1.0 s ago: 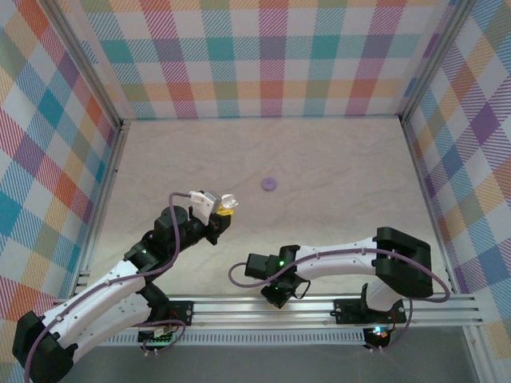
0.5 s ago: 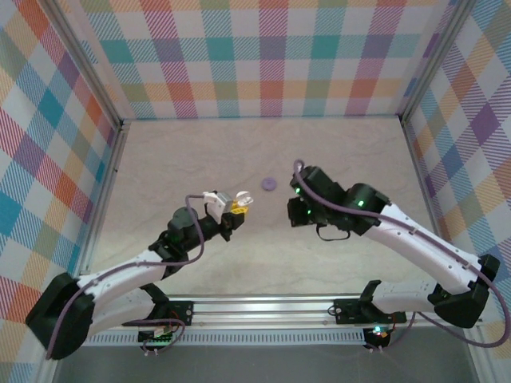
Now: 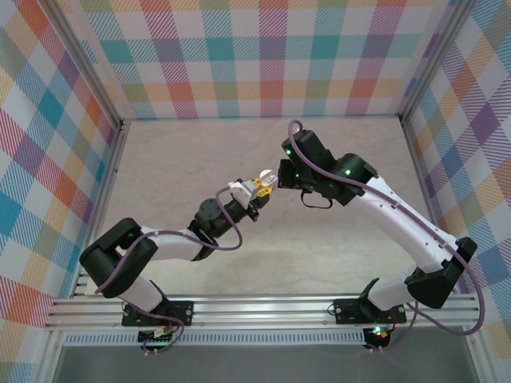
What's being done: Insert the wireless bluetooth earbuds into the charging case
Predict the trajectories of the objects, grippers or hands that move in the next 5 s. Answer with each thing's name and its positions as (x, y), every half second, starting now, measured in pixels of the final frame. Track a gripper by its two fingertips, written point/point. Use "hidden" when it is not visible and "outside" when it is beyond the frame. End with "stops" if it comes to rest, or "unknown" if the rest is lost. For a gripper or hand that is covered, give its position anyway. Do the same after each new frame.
robot's left gripper: (267, 183)/(270, 186) (268, 175)/(272, 178) (269, 173)/(273, 176) (269, 173)/(274, 176) (269, 174)/(274, 177) (270, 175)/(274, 177) (272, 171)/(276, 173) (276, 171)/(280, 174) (270, 171)/(272, 175) (274, 188)/(275, 192) (273, 189)/(274, 193)
robot's right gripper: (284, 172)/(287, 172) (274, 168)/(276, 169) (271, 167)/(274, 167) (271, 168)/(274, 168) (268, 167)/(274, 167) (267, 166)/(273, 166) (274, 176)/(279, 176) (274, 167)/(286, 167) (293, 144)/(303, 146) (274, 166)/(278, 167) (266, 174)/(270, 176)

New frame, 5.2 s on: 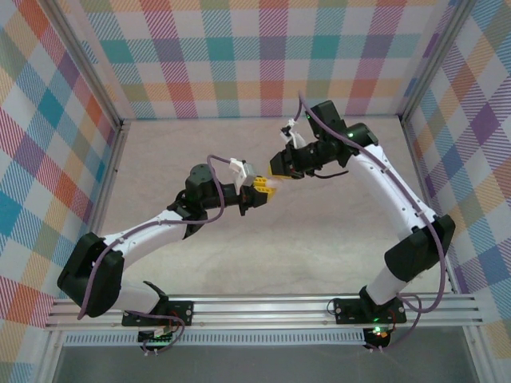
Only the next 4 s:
white round earbud charging case: (274, 184) (263, 188) (258, 204) hidden (250, 208) stops
robot's left gripper: (272, 185)/(273, 189) (260, 191)/(263, 194) (255, 208)/(258, 208) (253, 212)/(257, 211) (228, 200)/(254, 200) (181, 184)/(209, 186) (164, 181)/(192, 180) (164, 194)/(192, 193) (164, 190)/(190, 189)
robot's right gripper: (268, 174)/(271, 175) (293, 171)/(305, 173) (308, 191)/(336, 192) (307, 188)/(335, 189) (329, 181)/(359, 184) (344, 191)/(373, 193) (343, 185)/(369, 187) stops

